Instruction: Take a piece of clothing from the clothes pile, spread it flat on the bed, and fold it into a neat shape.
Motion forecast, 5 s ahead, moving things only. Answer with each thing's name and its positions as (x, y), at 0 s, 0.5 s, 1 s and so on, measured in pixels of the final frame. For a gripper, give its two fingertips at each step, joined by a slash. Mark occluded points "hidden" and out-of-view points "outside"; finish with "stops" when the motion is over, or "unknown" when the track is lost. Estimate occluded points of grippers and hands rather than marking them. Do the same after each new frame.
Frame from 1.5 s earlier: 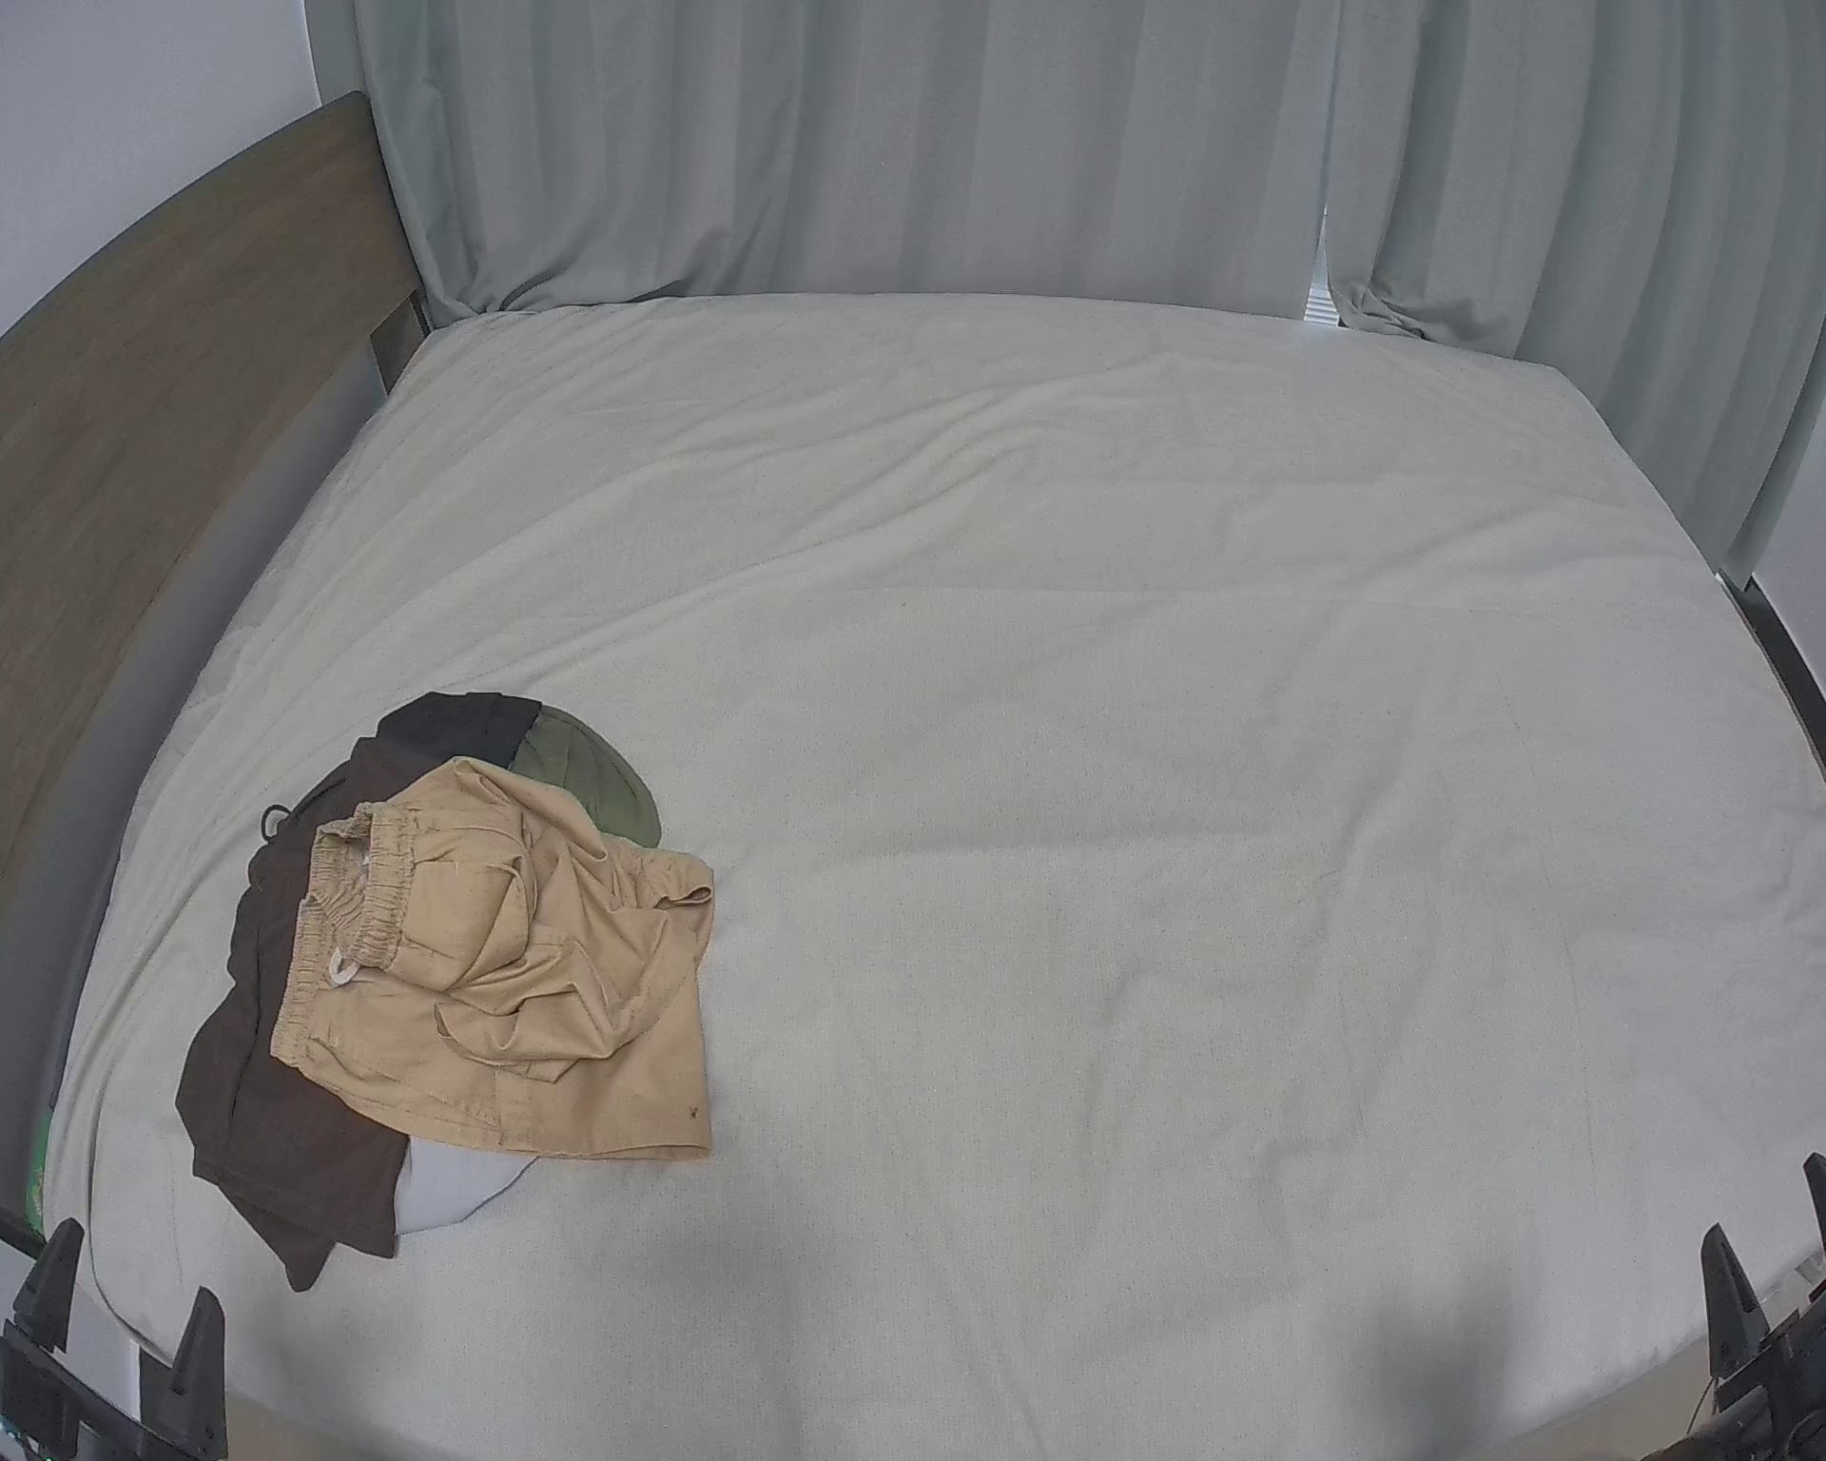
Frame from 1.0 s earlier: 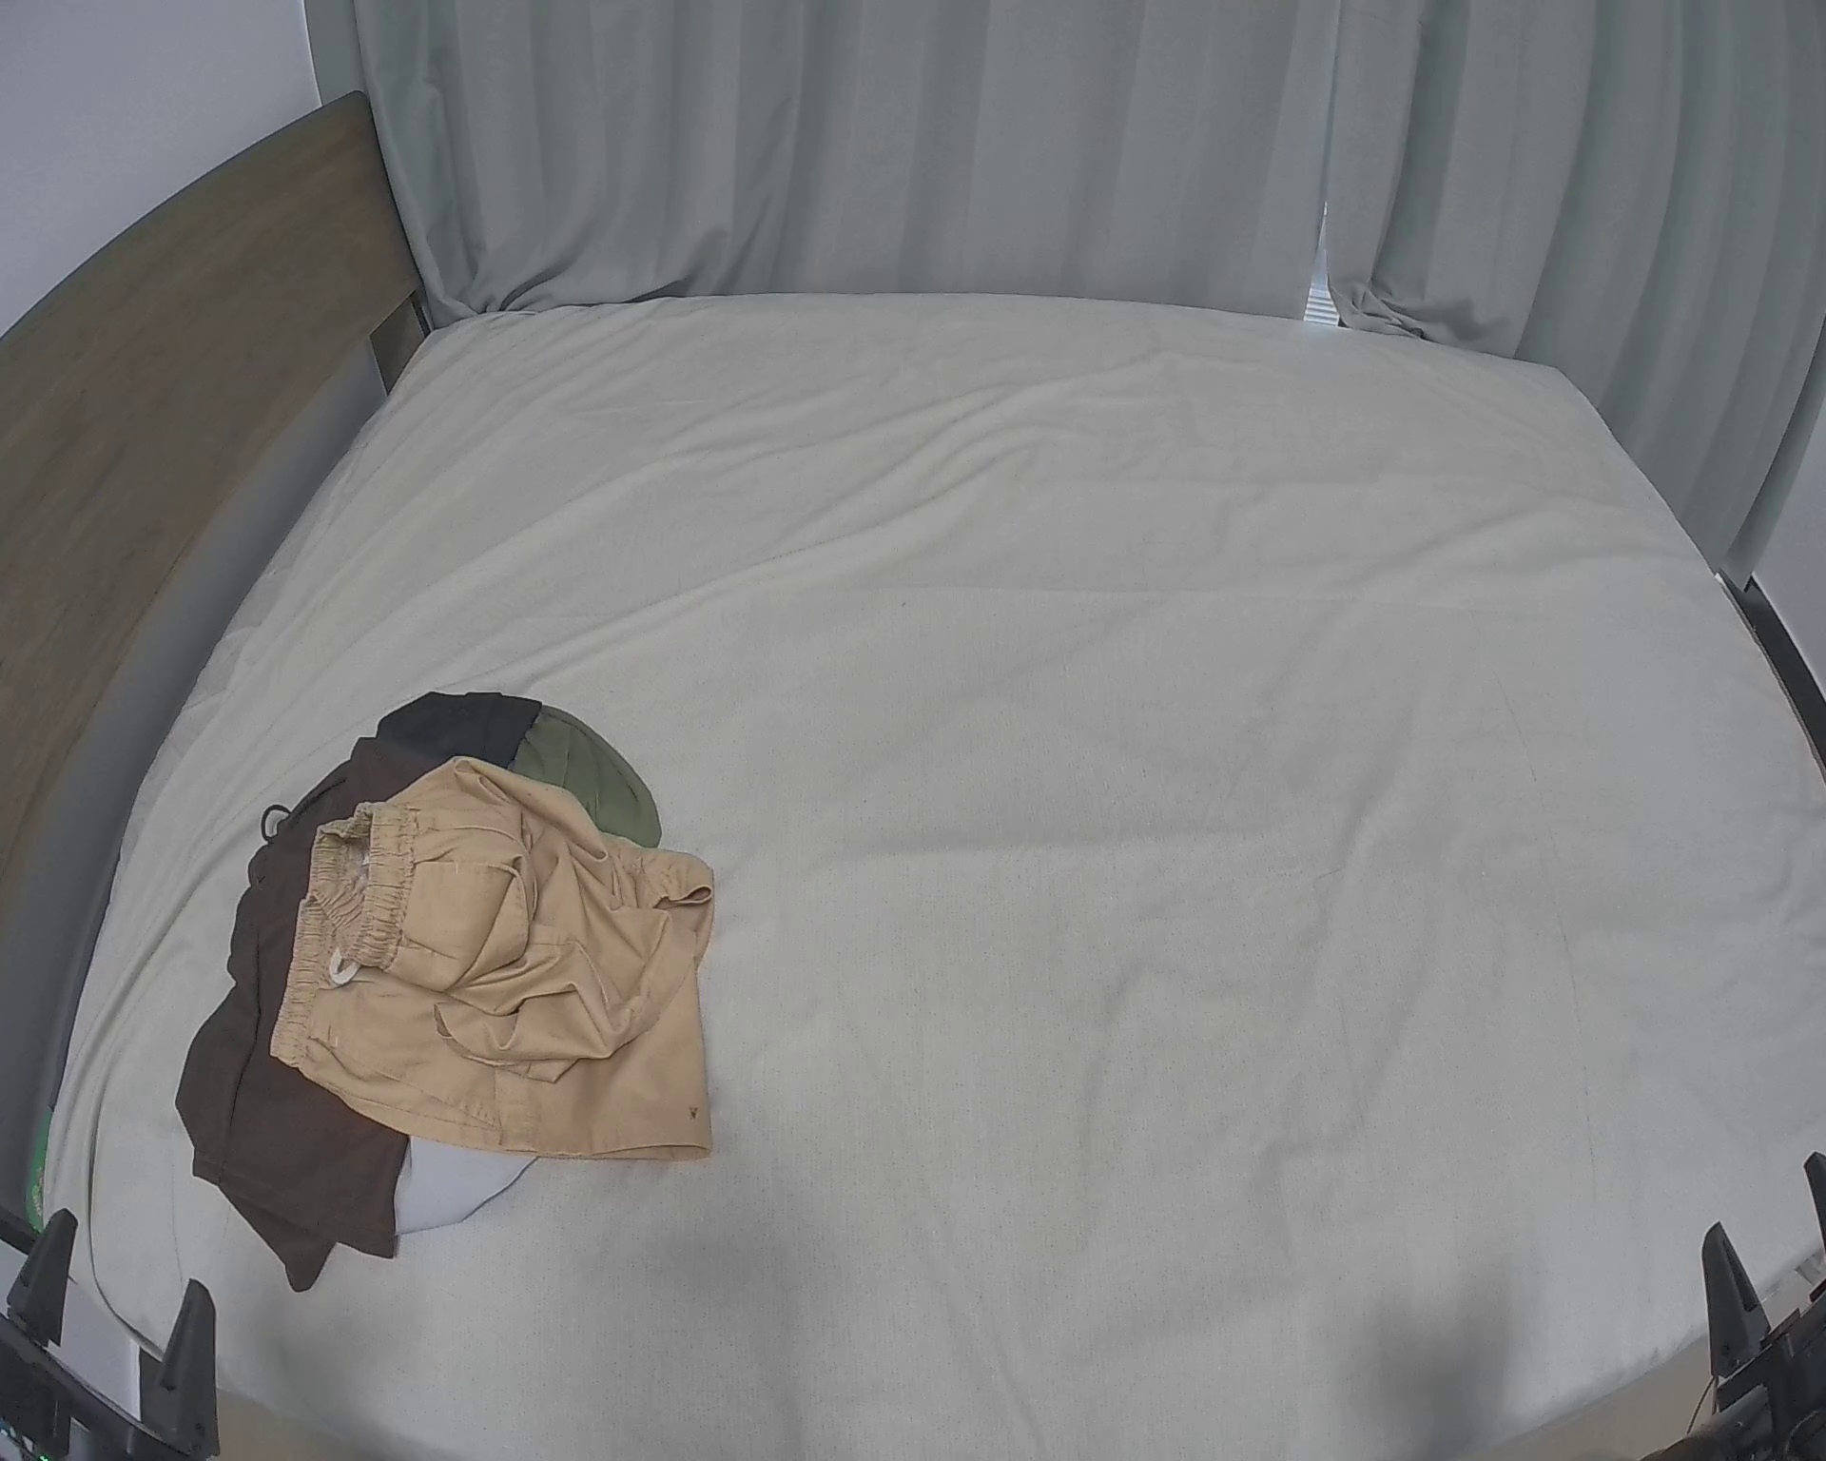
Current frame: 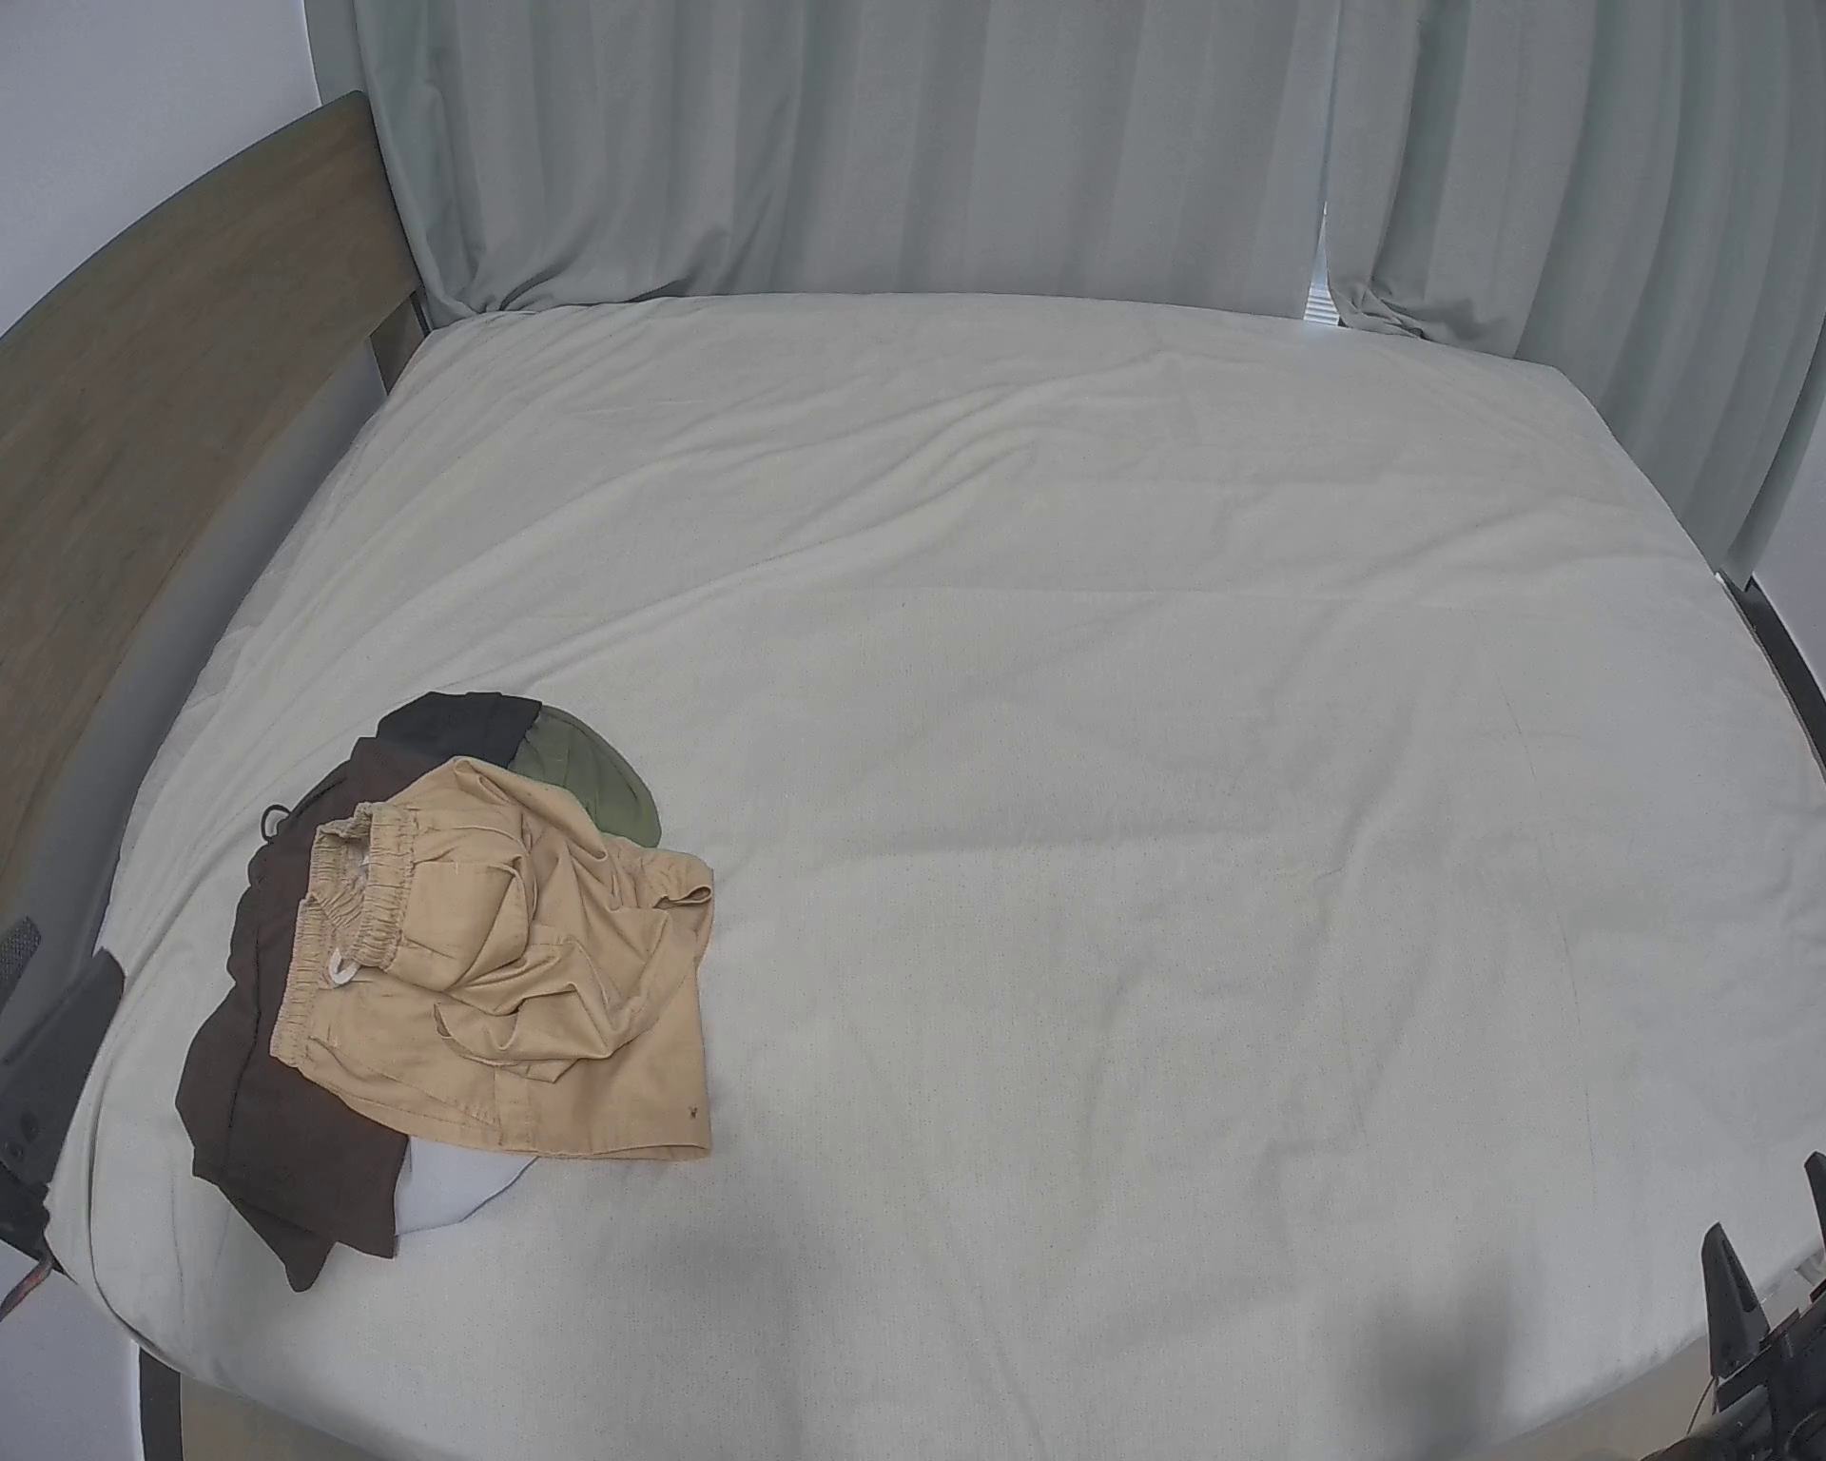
tan drawstring shorts: (508, 973) (508, 973) (508, 973) (508, 973) (508, 973) (508, 972) (508, 971) (507, 967) (505, 960) (506, 945) (518, 926)
robot's left gripper: (32, 924)/(107, 960) (141, 831)/(212, 843) (204, 760)/(269, 736) (264, 760)/(332, 720) (316, 810)/(384, 770) (359, 853)/(429, 821) (413, 850)/(484, 826) (458, 852)/(462, 851) (468, 781)/(471, 777) (475, 711)/(479, 708) (498, 701)/(502, 699)

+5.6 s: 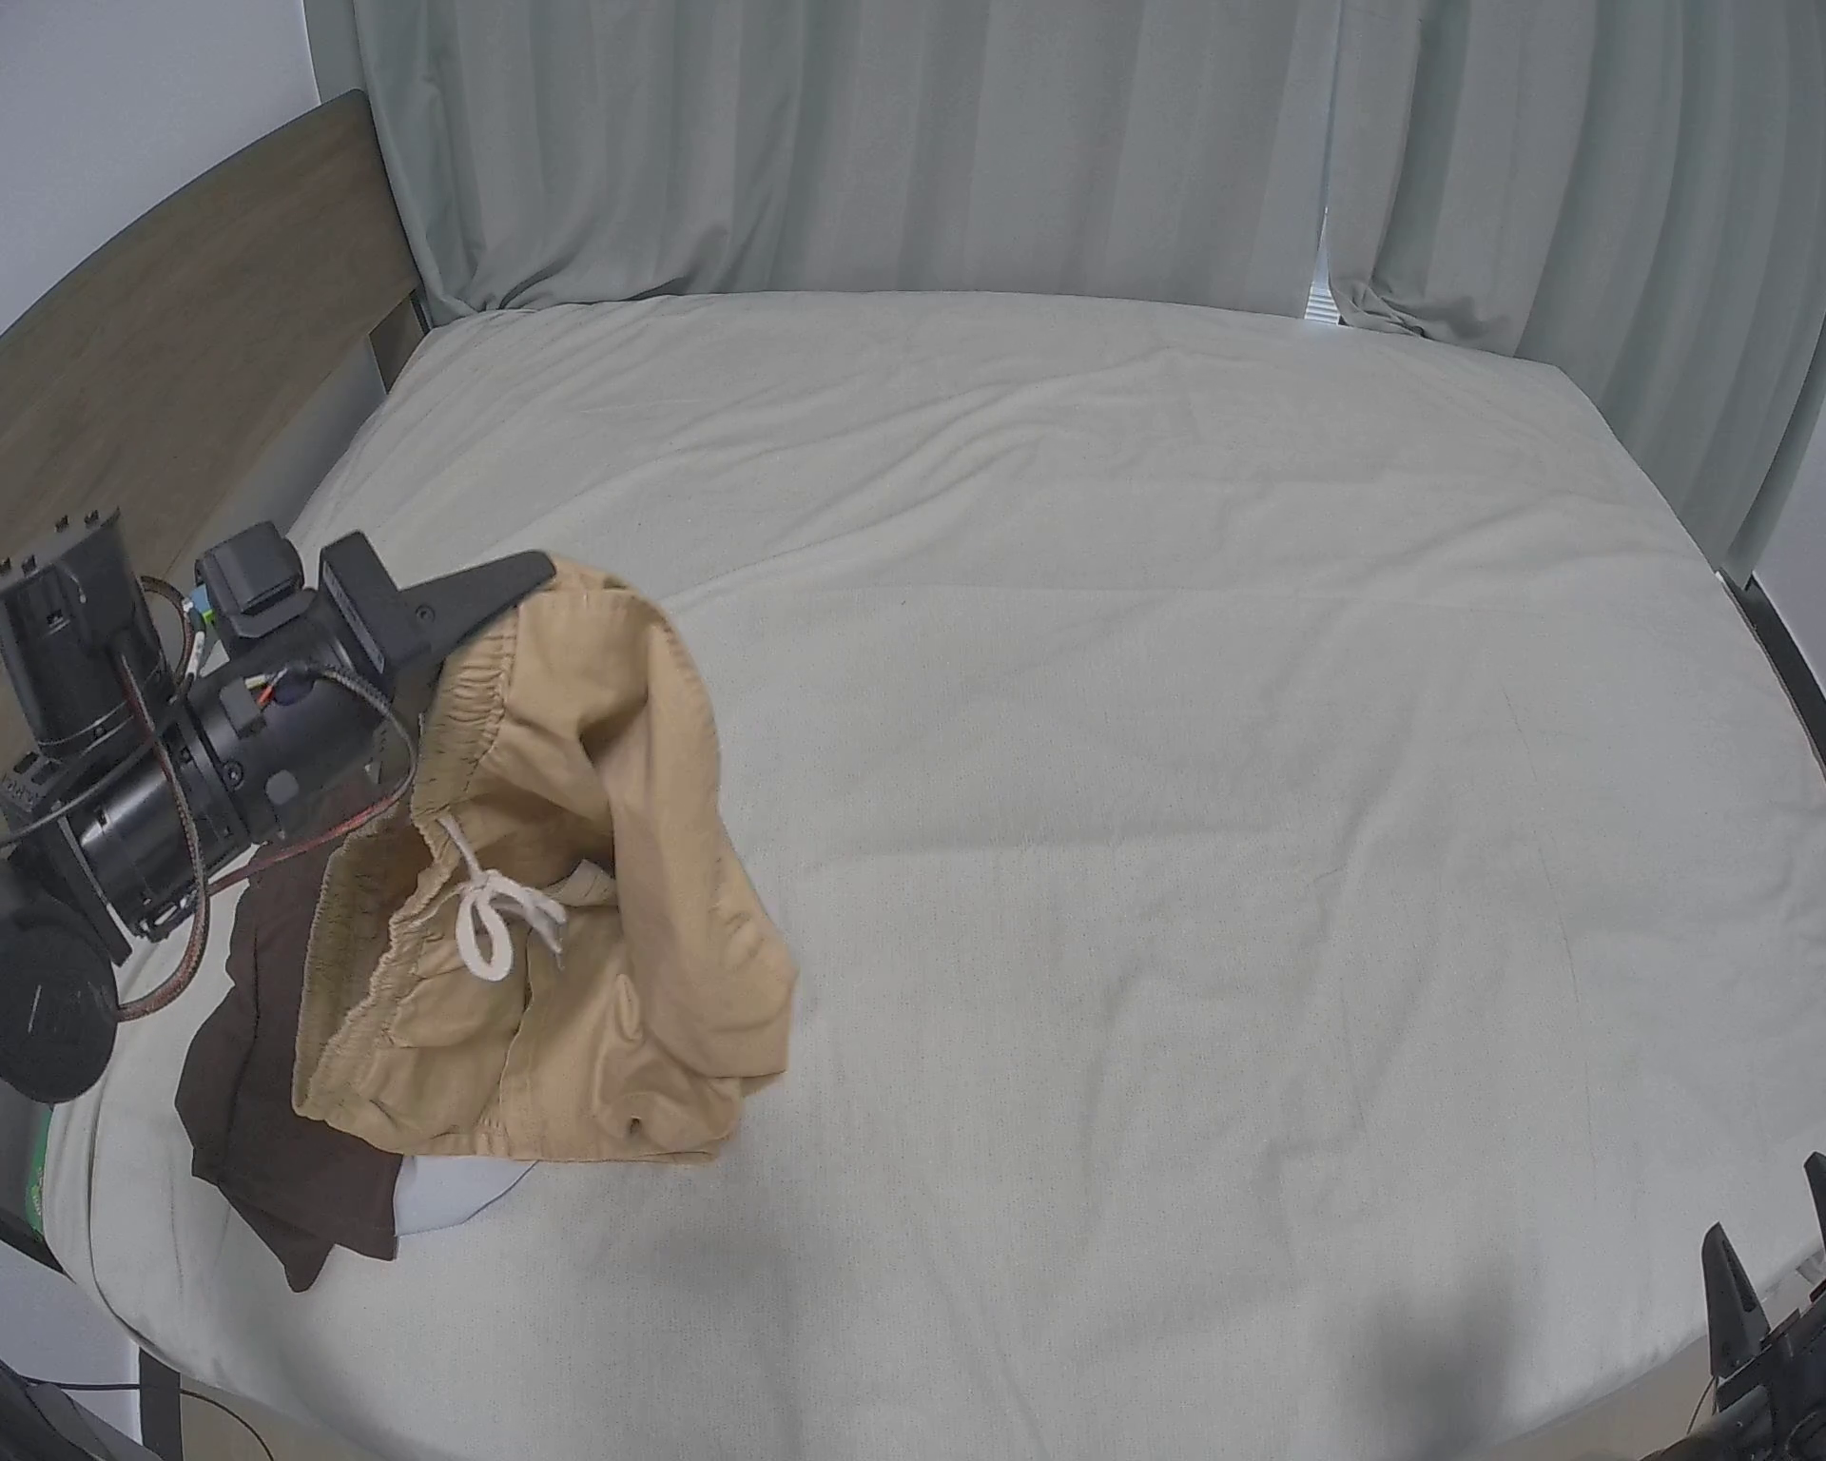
tan drawstring shorts: (548, 896) (704, 856) (860, 815) (957, 857) (1074, 901) (1258, 853) (1253, 841) (1083, 913) (1016, 954) (975, 984) (934, 1013)
robot's left gripper: (540, 567)/(544, 560) (651, 433)/(654, 421) (855, 318)/(860, 304) (1116, 408)/(1124, 396) (1307, 460)/(1314, 449) (1451, 305)/(1455, 290) (1304, 322)/(1307, 306) (1087, 603)/(1092, 593) (909, 690)/(912, 684) (819, 765)/(823, 763) (701, 817)/(705, 817)

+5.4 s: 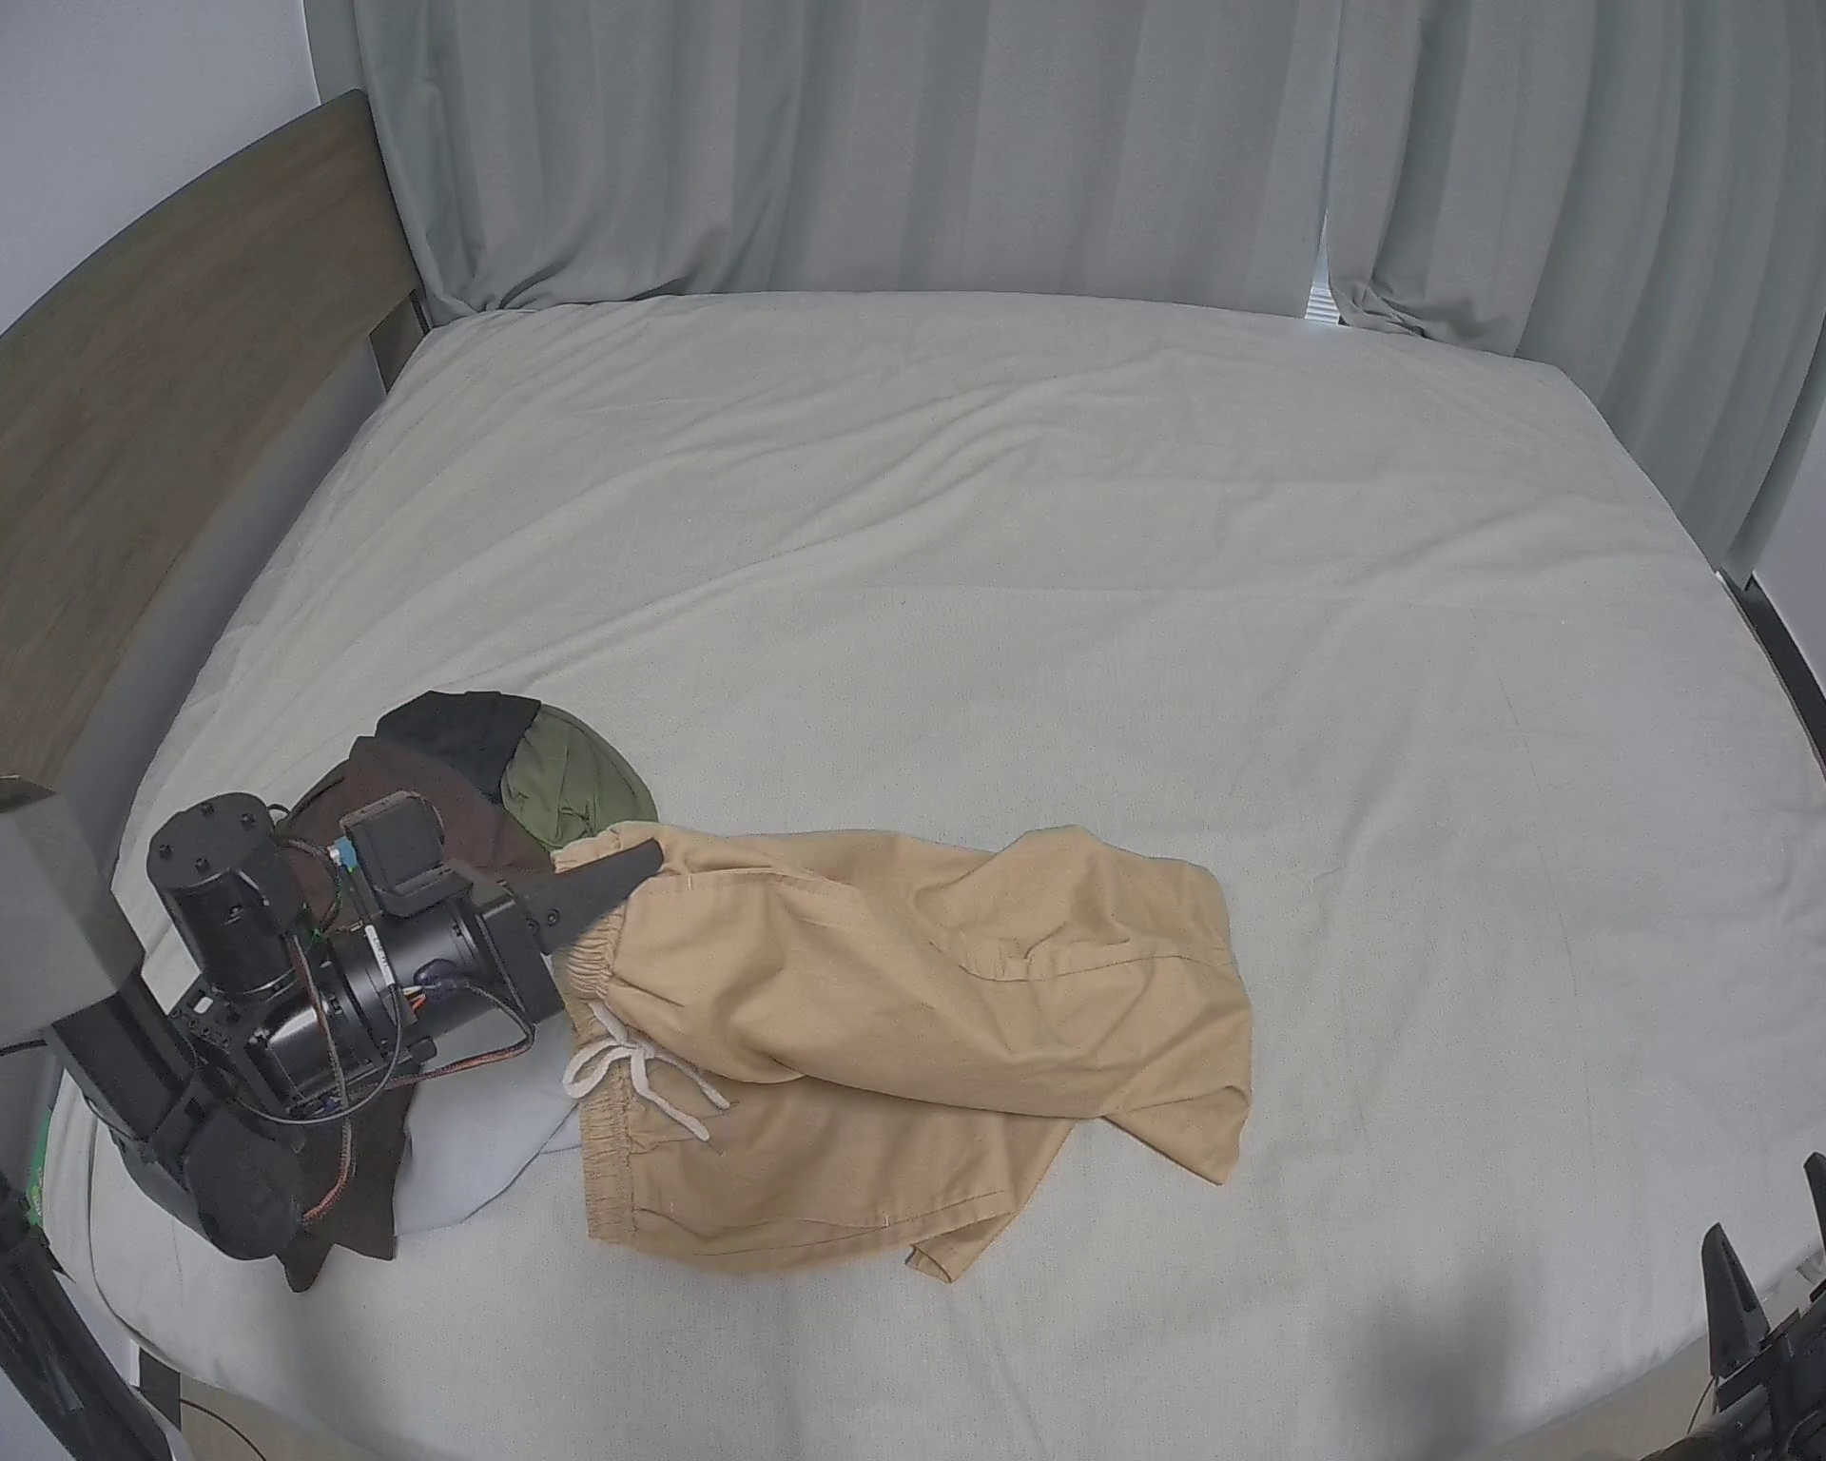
robot's left gripper: (647, 847)/(652, 849) (610, 872)/(615, 873) (592, 864)/(597, 865) (592, 865)/(597, 866) (592, 865)/(597, 866) (597, 864)/(602, 865) (584, 858)/(589, 859) (555, 833)/(560, 834) (548, 826)/(553, 826) stops
robot's right gripper: (1722, 1219)/(1815, 1153) (1722, 1218)/(1815, 1153) (1723, 1217)/(1816, 1151) (1813, 1118)/outside (1751, 967)/(1796, 913) (1599, 837)/(1628, 801) (1423, 829)/(1468, 836) (1306, 905)/(1370, 923) (1240, 969)/(1308, 997) (1202, 1014)/(1273, 1039) (1169, 1045)/(1238, 1077)

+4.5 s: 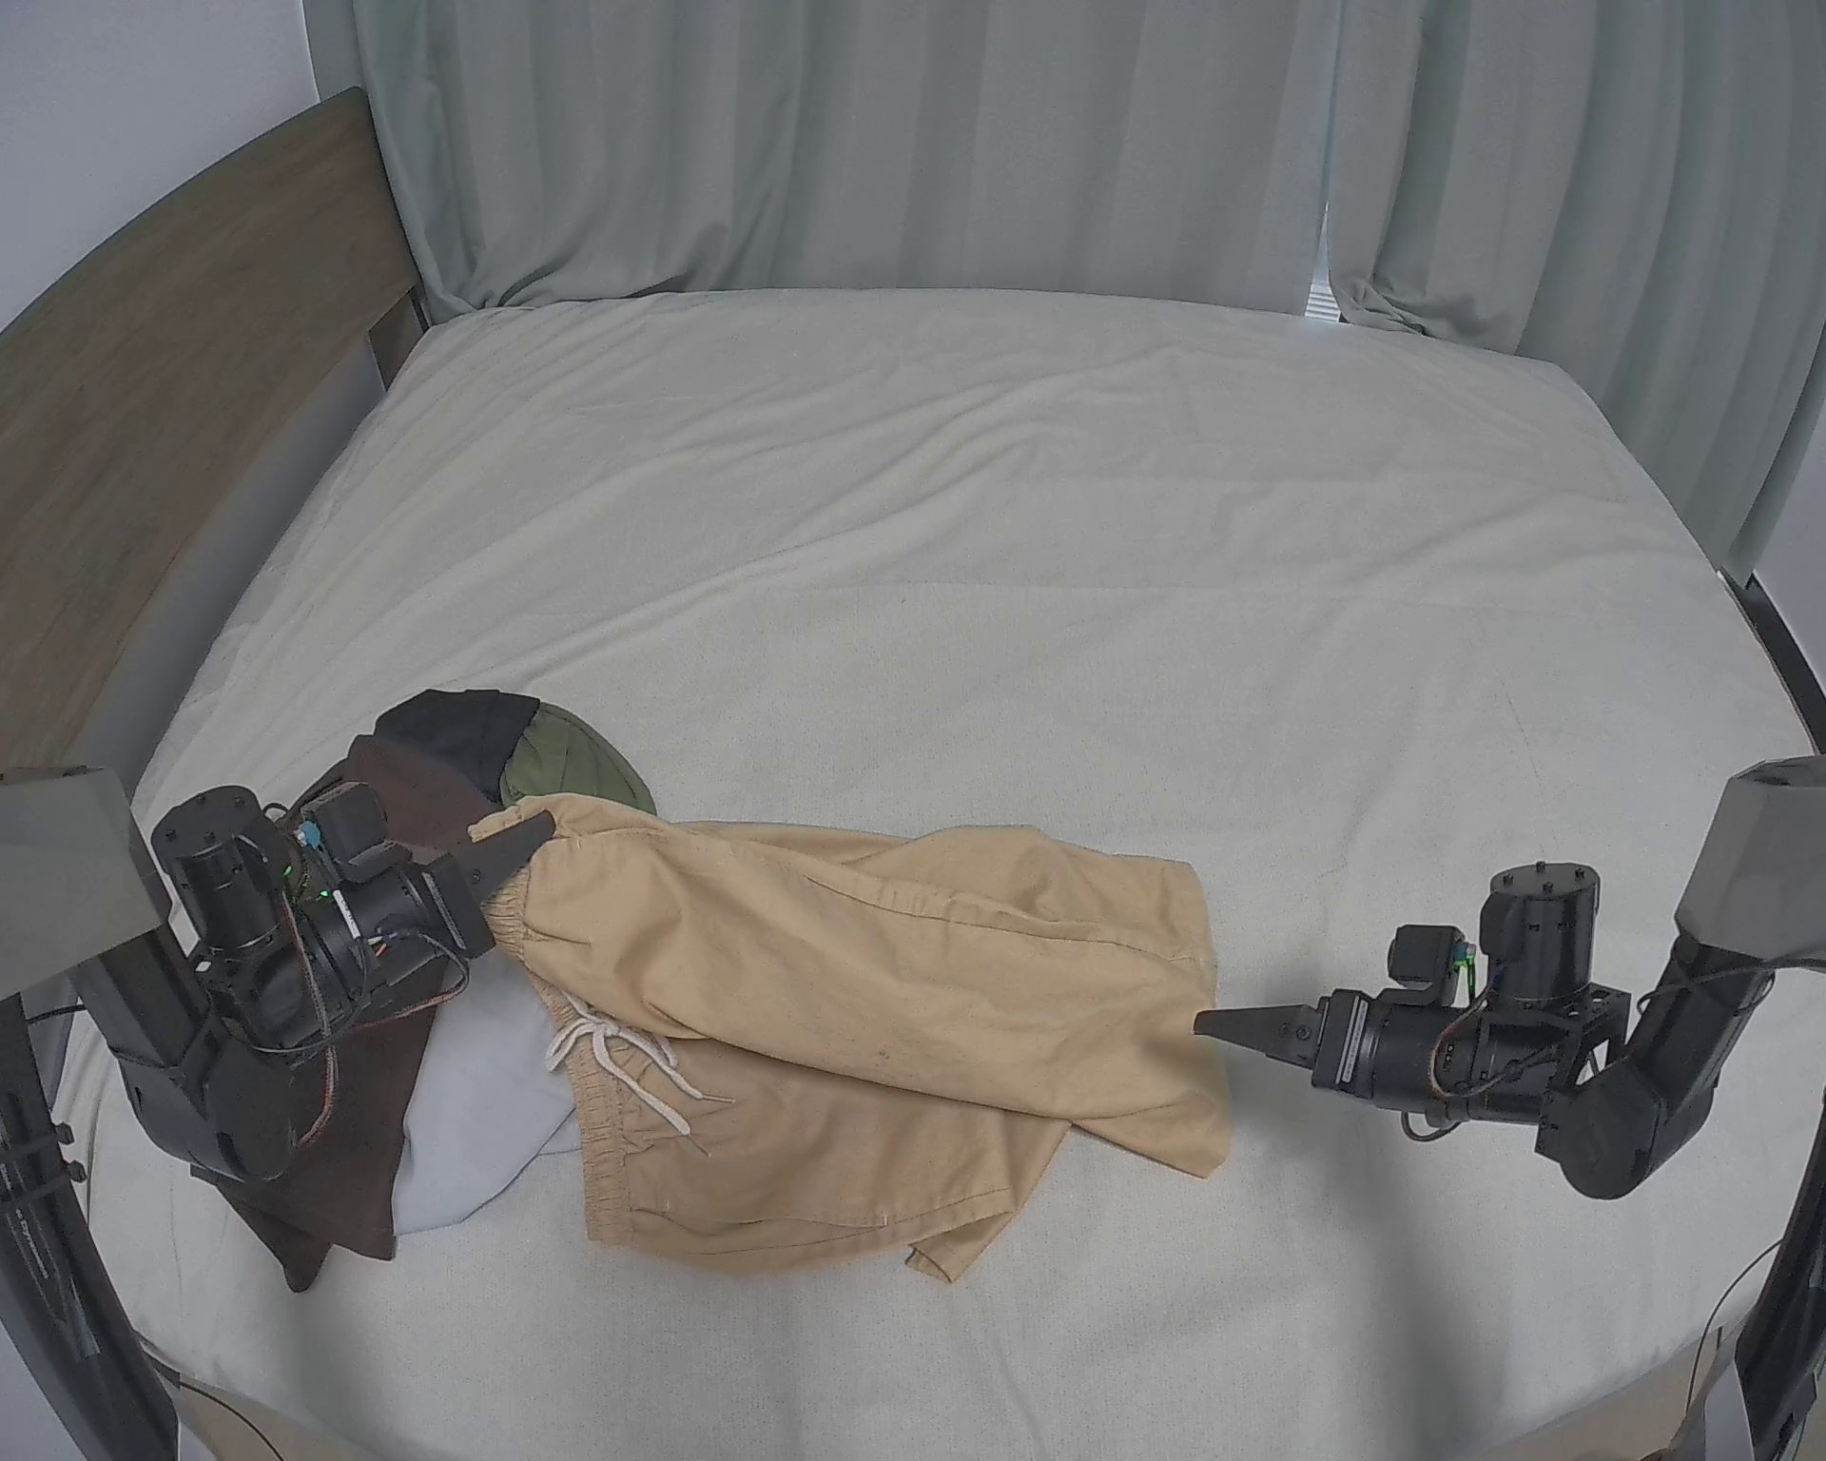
tan drawstring shorts: (870, 1024) (870, 1024) (870, 1024) (870, 1024) (870, 1024) (877, 1030) (879, 1043) (882, 1059) stops
robot's left gripper: (538, 818)/(543, 819) (541, 819)/(545, 819) (544, 818)/(549, 819) (546, 820)/(551, 821) (547, 820)/(552, 821) (590, 836)/(595, 836) (609, 855)/(614, 856) stops
robot's right gripper: (1202, 1014)/(1273, 1039) (1169, 1045)/(1238, 1077) (1142, 1026)/(1198, 1073) (1157, 967)/(1206, 1019) (1154, 987)/(1205, 1030) (1142, 994)/(1180, 1023) (1154, 1137)/(1157, 1138) (1152, 1208)/(1156, 1207) (1115, 1132)/(1181, 1131) (1113, 1091)/(1183, 1104) (1104, 1023)/(1171, 1053)

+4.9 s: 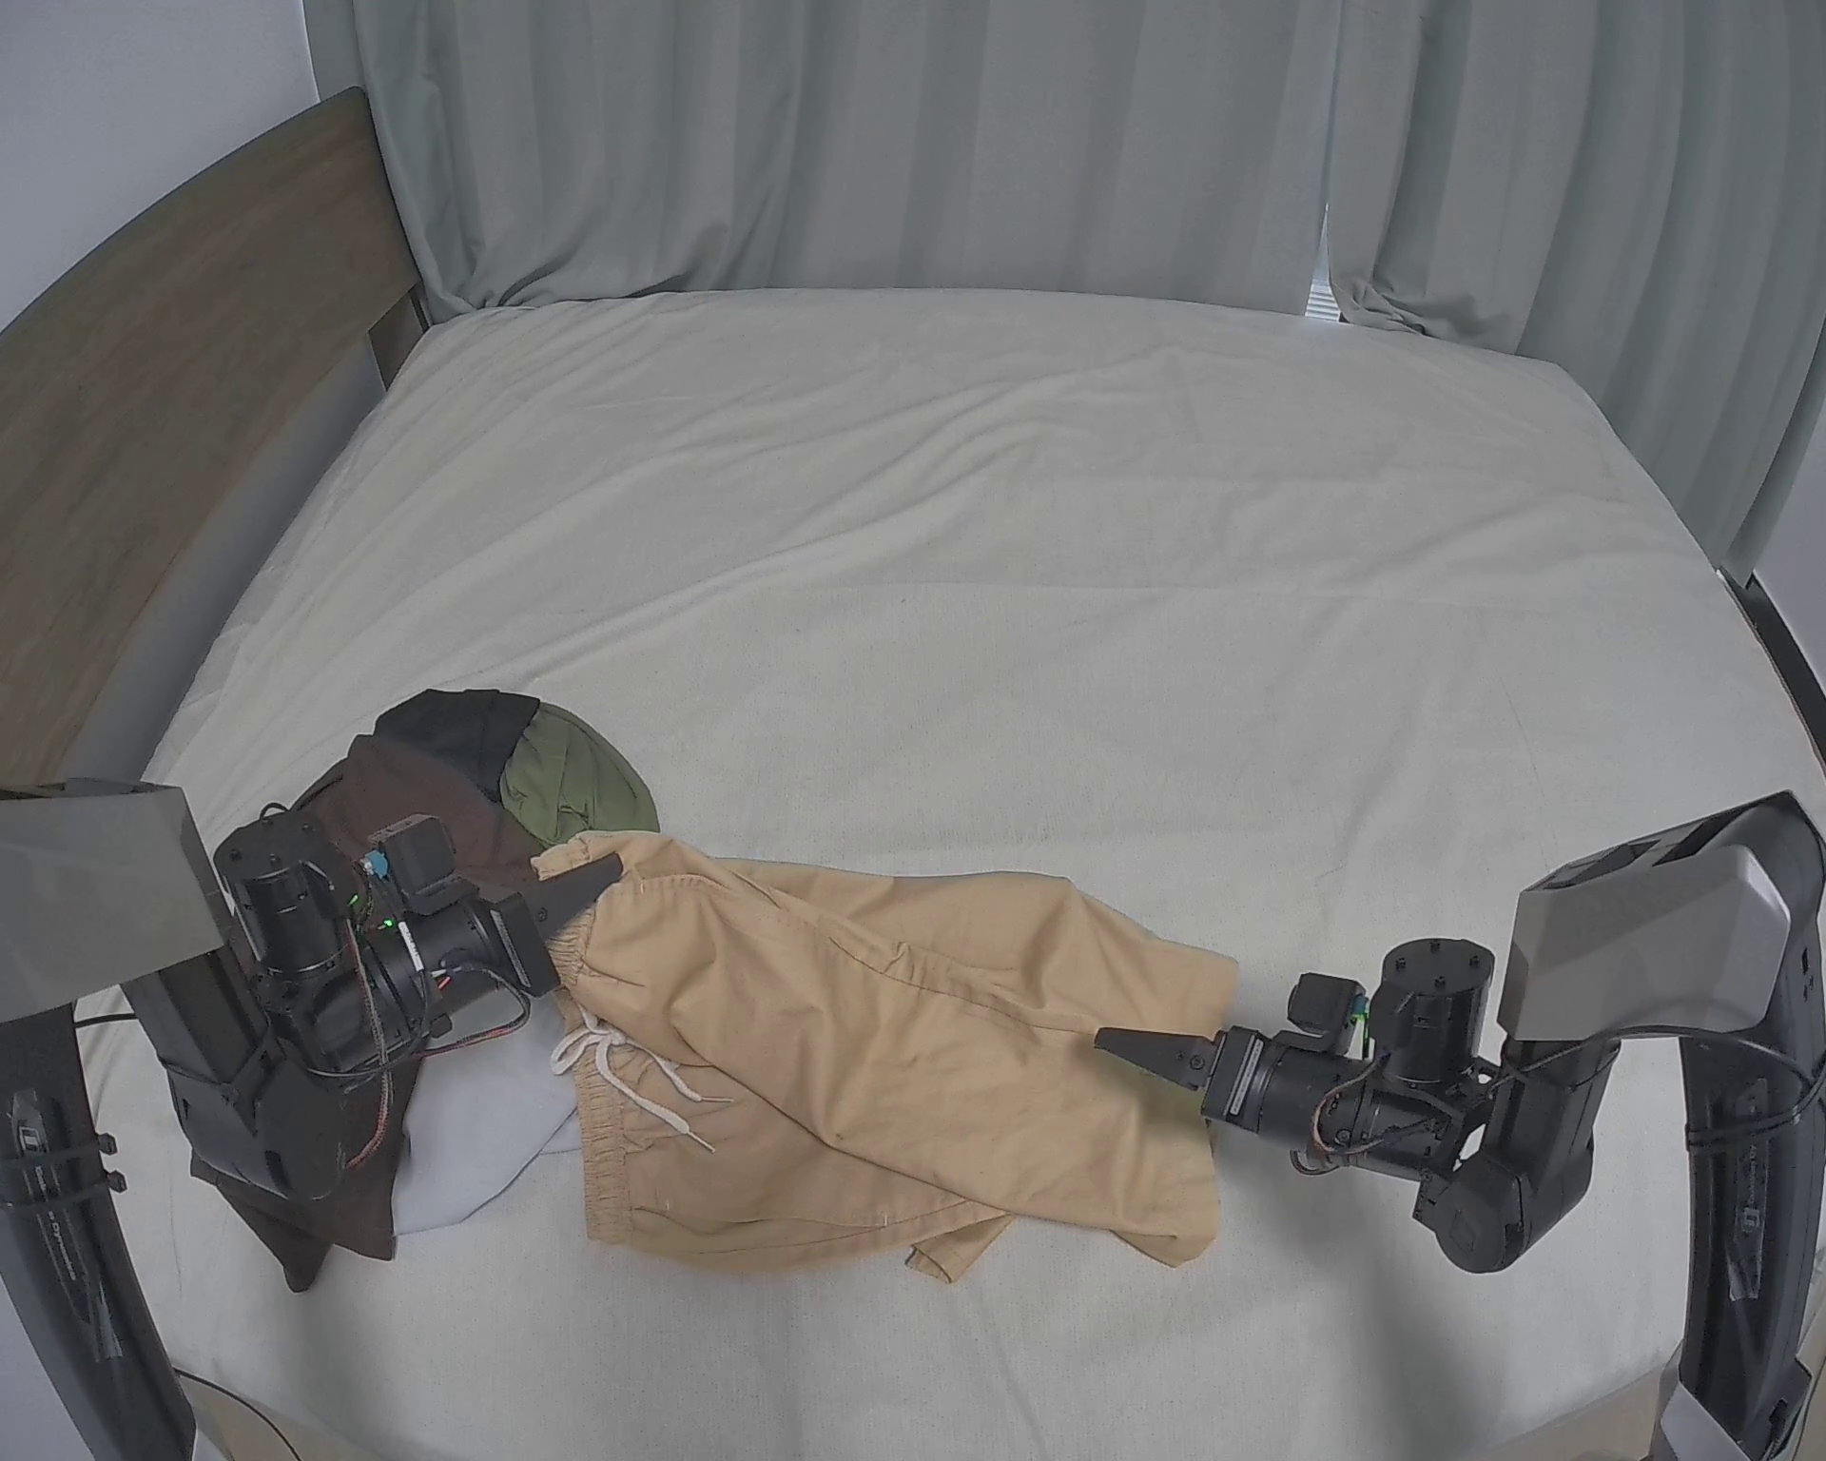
tan drawstring shorts: (882, 1062) (882, 1062) (882, 1062) (885, 1061) (886, 1060) (887, 1059) (889, 1047) (894, 1016) (919, 987) (929, 961) (936, 934)
robot's left gripper: (610, 860)/(615, 861) (607, 859)/(612, 860) (606, 857)/(611, 858) (606, 857)/(611, 858) (606, 857)/(611, 858) (605, 855)/(610, 856) (610, 852)/(616, 853) (642, 744)/(647, 746) (667, 737)/(671, 740) (659, 711)/(664, 715) (629, 681)/(633, 683)
robot's right gripper: (1104, 1030)/(1172, 1060) (1112, 998)/(1175, 1029) (1135, 1023)/(1157, 1033) (1180, 1027)/(1182, 1028) (1150, 1018)/(1193, 1039) (1116, 1035)/(1164, 1053) (1143, 1035)/(1146, 1036) (1171, 951)/(1174, 952) (1242, 822)/(1243, 824) (1307, 742)/(1308, 744) (1352, 710)/(1352, 712)

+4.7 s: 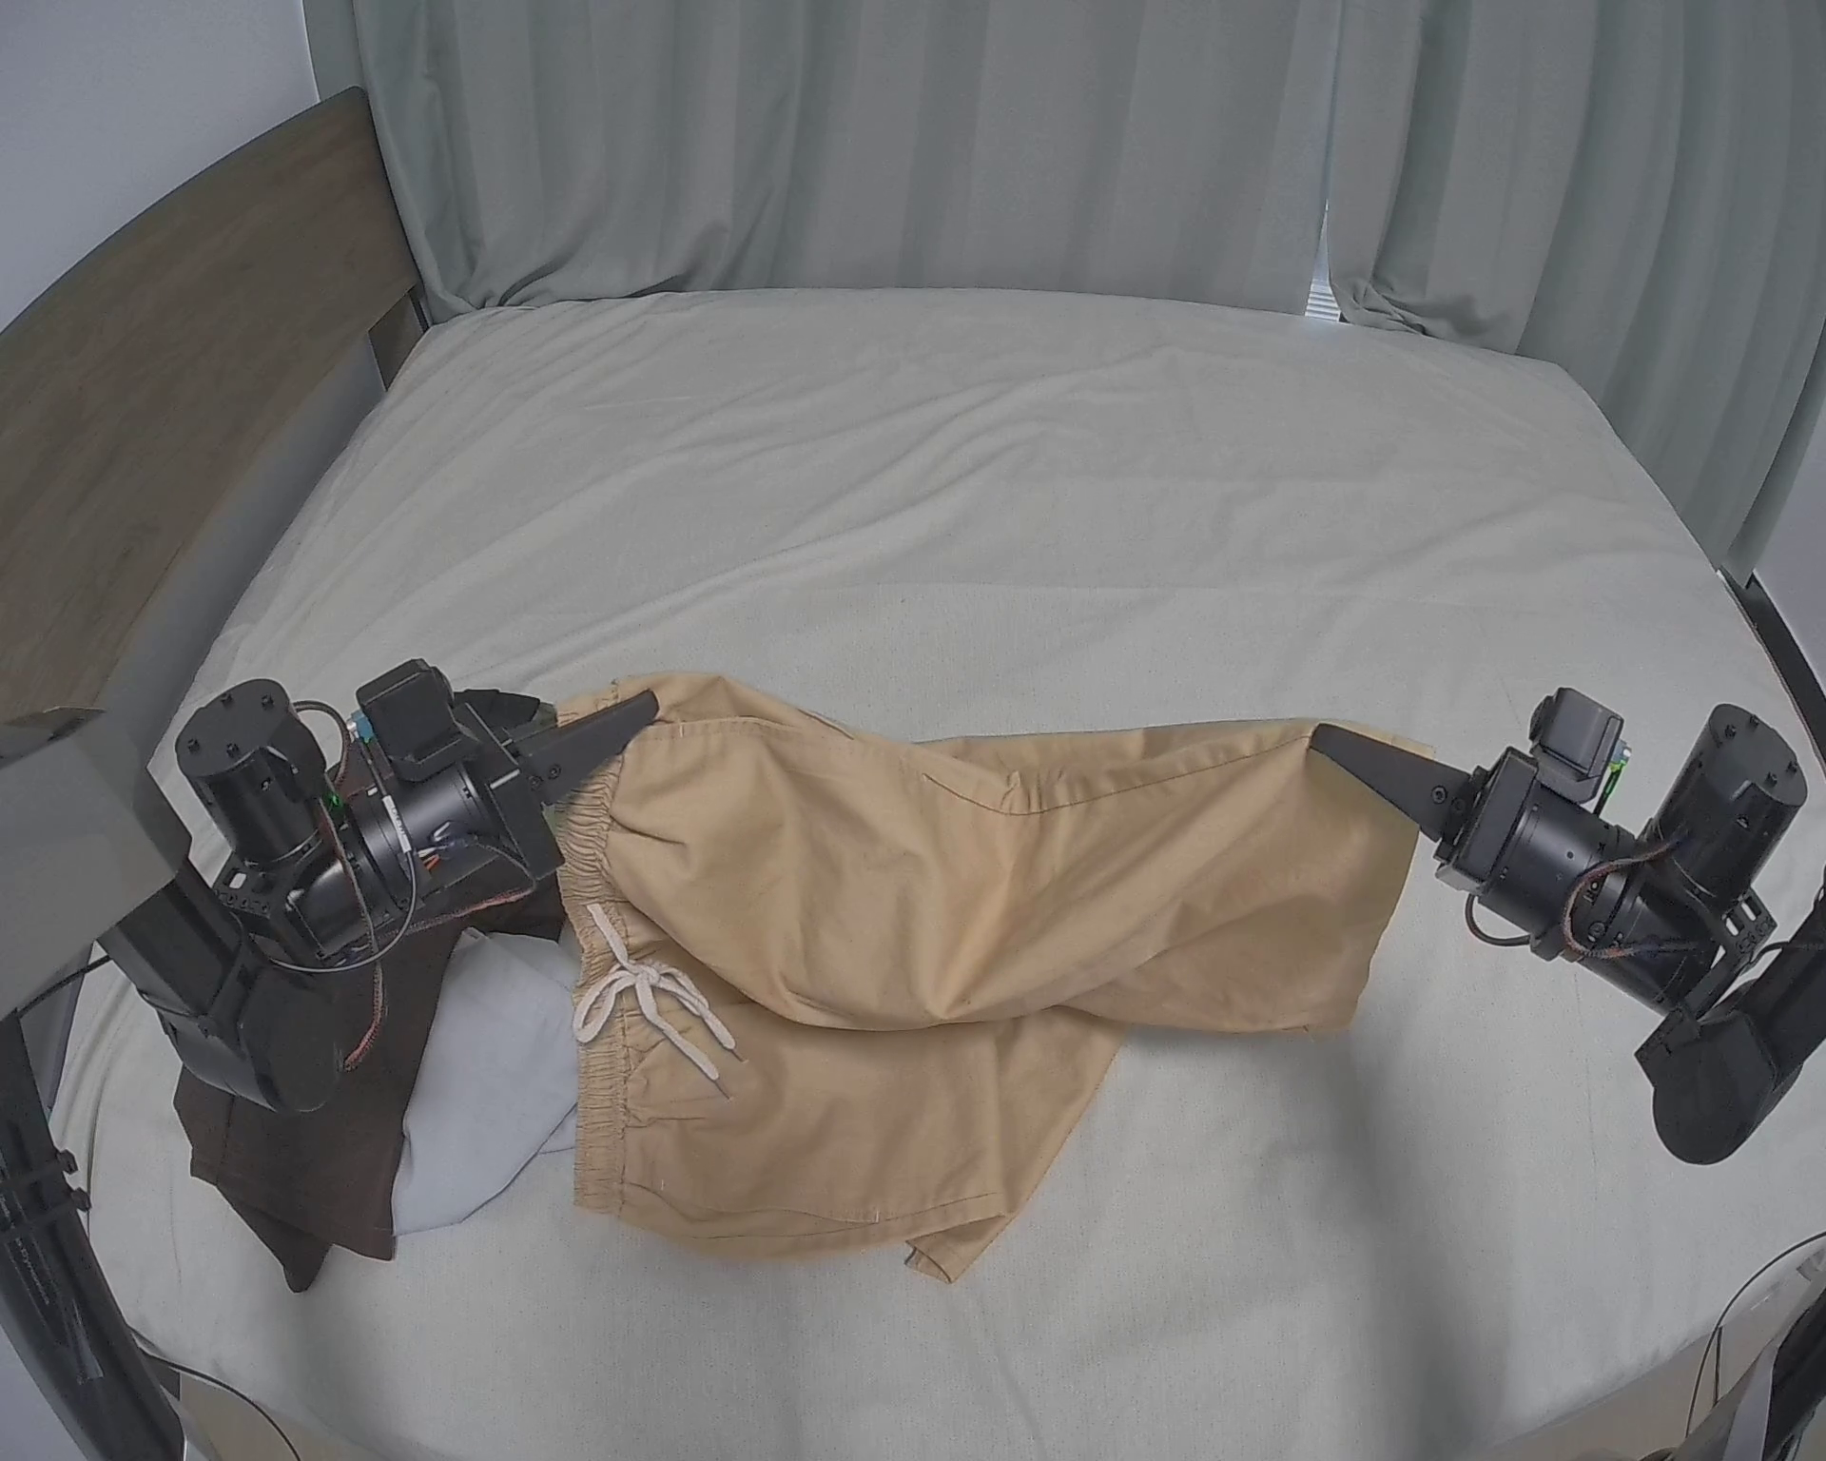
tan drawstring shorts: (933, 950) (938, 923) (942, 898) (946, 877) (949, 859) (943, 861) (935, 862) (924, 849) stops
robot's left gripper: (644, 698)/(649, 701) (621, 665)/(625, 666) (606, 636)/(610, 638) (597, 608)/(601, 611) (570, 598)/(574, 600) (559, 604)/(563, 605) (561, 614)/(566, 616) (567, 578)/(571, 579) (617, 570)/(622, 570) (646, 576)/(651, 575) (641, 585)/(645, 584)
robot's right gripper: (1324, 727)/(1324, 729) (1367, 700)/(1367, 702) (1395, 663)/(1395, 665) (1439, 618)/(1438, 620) (1463, 615)/(1463, 618) (1456, 636)/(1456, 638) (1433, 658)/(1434, 659) (1379, 602)/(1381, 604) (1342, 589)/(1344, 591) (1316, 595)/(1319, 596) (1294, 599)/(1296, 601)

